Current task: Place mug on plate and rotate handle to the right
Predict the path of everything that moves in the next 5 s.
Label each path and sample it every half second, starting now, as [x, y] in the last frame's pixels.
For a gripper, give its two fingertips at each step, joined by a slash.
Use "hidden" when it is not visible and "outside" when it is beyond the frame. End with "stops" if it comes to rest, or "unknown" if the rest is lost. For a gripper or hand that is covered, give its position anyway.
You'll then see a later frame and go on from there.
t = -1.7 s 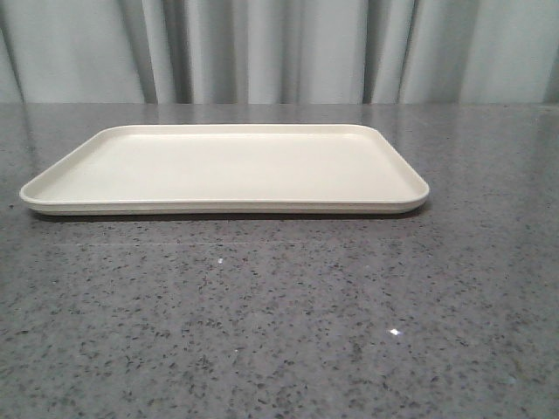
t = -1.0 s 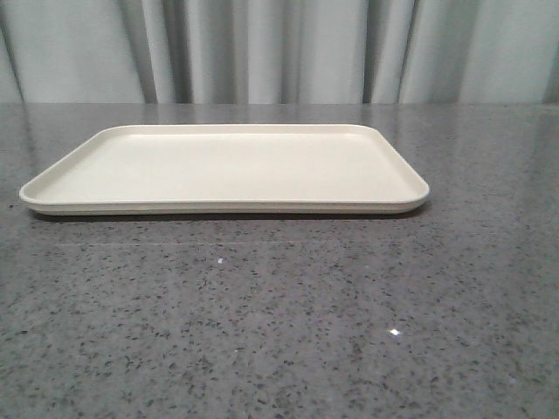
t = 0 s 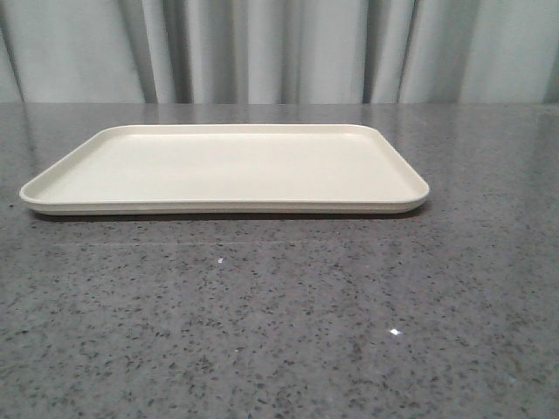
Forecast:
white smiley mug with black handle: hidden hidden hidden hidden hidden hidden [159, 58] [194, 90] [227, 121] [227, 127] [226, 130]
left gripper: outside outside outside outside outside outside outside outside [191, 88]/[175, 85] [196, 89]/[173, 88] [201, 50]/[174, 52]

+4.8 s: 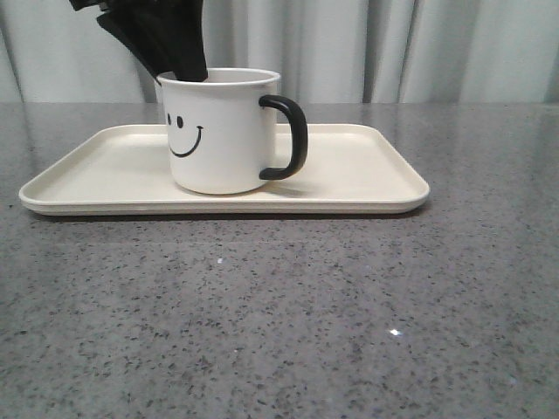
white smiley mug with black handle: [226, 130] [226, 130] [226, 130] [226, 130] [226, 130] [226, 130] [226, 130] [226, 130] [226, 130] [228, 129] [231, 87]
left gripper: [198, 89]/[172, 90] [205, 1]/[176, 3] outside outside outside outside outside outside outside outside outside
right gripper: outside outside outside outside outside outside outside outside [251, 29]/[284, 38] [249, 80]/[284, 86] outside

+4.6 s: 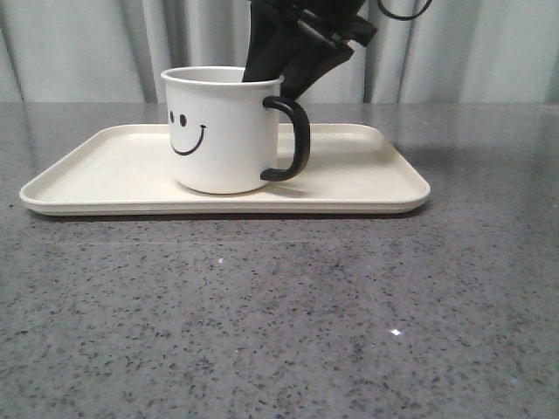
white smiley mug with black handle: [229, 129] [231, 77] [233, 25] hidden [241, 7] [244, 56] [242, 101] [241, 110] [241, 115] stops
right gripper: [249, 93]/[284, 99] outside outside outside outside outside [245, 82]/[257, 81] [245, 83]/[257, 82] [244, 88]/[256, 87] stops

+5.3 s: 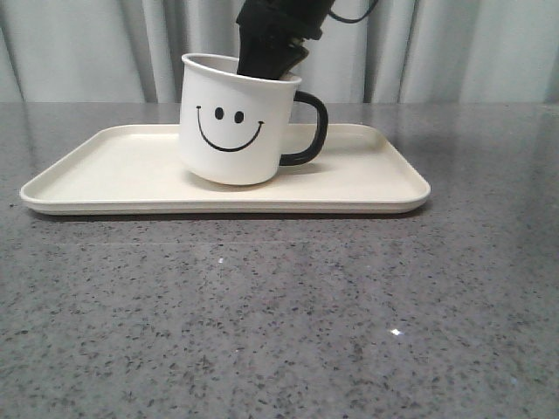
white smiley mug with black handle: [242, 119] [242, 119] [240, 121] [234, 125] [229, 128] stops
right gripper: [245, 92]/[257, 91] [245, 92]/[257, 91] [243, 92]/[256, 91] [236, 93]/[252, 92] [225, 90]/[243, 88] outside outside outside outside outside outside

